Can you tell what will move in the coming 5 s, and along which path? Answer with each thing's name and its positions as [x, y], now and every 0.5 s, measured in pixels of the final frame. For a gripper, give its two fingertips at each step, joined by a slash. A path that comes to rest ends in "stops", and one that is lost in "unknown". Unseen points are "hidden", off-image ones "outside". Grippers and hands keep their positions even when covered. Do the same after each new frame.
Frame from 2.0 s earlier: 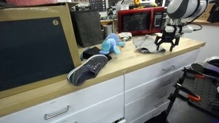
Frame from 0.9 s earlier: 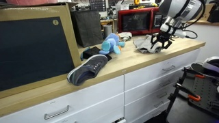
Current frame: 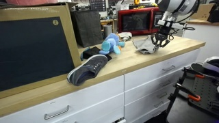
grey cloth: [146, 45] [145, 45] [145, 44] [146, 42] [146, 41] [145, 40] [146, 40] [147, 39] stops
gripper: [155, 51]/[154, 51] [149, 46]/[148, 45] [148, 42]/[147, 42] [147, 39]/[146, 39] [146, 37]/[145, 36] [145, 35]/[144, 35] [145, 36]/[144, 36] [152, 35]/[149, 33] [154, 32]/[150, 29] [147, 27]/[142, 22] [145, 36]/[137, 32]

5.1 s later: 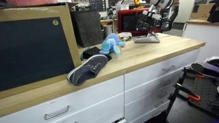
grey cloth: [148, 39] [148, 39] [148, 39] [148, 39] [149, 41] [152, 44] [153, 45] stops
gripper: [146, 37]/[137, 33] [147, 37]/[143, 36] [144, 39]/[144, 39] [144, 42]/[144, 42] [148, 44]/[148, 44] [159, 49]/[159, 49] [162, 45]/[161, 45] [157, 39]/[152, 39] [161, 43]/[153, 43] [160, 44]/[150, 43] [156, 45]/[146, 43]

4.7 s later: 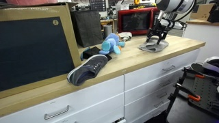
gripper: [157, 44]/[148, 42] [153, 46]/[146, 44] [148, 44]/[146, 43] [142, 42]/[142, 42] [138, 43]/[136, 43] [144, 41]/[137, 38] [153, 43]/[147, 42] [156, 44]/[155, 44] [159, 43]/[157, 43] [160, 39]/[153, 39] [152, 39]/[145, 39]

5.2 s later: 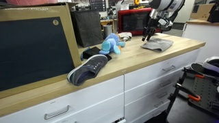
grey cloth: [157, 45] [157, 45] [157, 45] [157, 45] [156, 45] [151, 45] [150, 45] [148, 45] stops
gripper: [148, 40]/[143, 41] [148, 42]/[147, 43] [152, 44]/[152, 44] [152, 45]/[152, 45] [152, 45]/[152, 45] [145, 45]/[145, 45] [142, 44]/[142, 44] [148, 42]/[142, 42] [154, 36]/[145, 36] [160, 39]/[149, 38] [160, 46]/[148, 43]

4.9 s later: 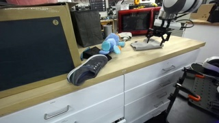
grey cloth: [147, 45] [147, 45] [147, 45] [147, 45] [147, 45] [147, 43] [147, 42] [149, 41] [153, 41] [157, 41] [157, 41]
gripper: [160, 45]/[148, 43] [156, 49]/[144, 46] [153, 51]/[142, 47] [150, 50]/[139, 46] [143, 51]/[138, 48] [139, 48]/[139, 48] [143, 41]/[143, 41] [150, 32]/[150, 32] [159, 32]/[159, 31] [164, 35]/[164, 35] [159, 39]/[159, 39]

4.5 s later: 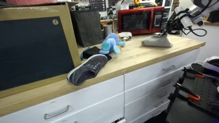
gripper: [163, 35]/[163, 35] [159, 39]/[159, 39] [157, 40]/[157, 39] [160, 42]/[158, 39] [157, 40]/[154, 32] [153, 35]/[149, 27] [151, 41]/[144, 35] [157, 37]/[147, 33] [160, 32]/[151, 30] [160, 34]/[156, 34] [164, 37]/[164, 37]

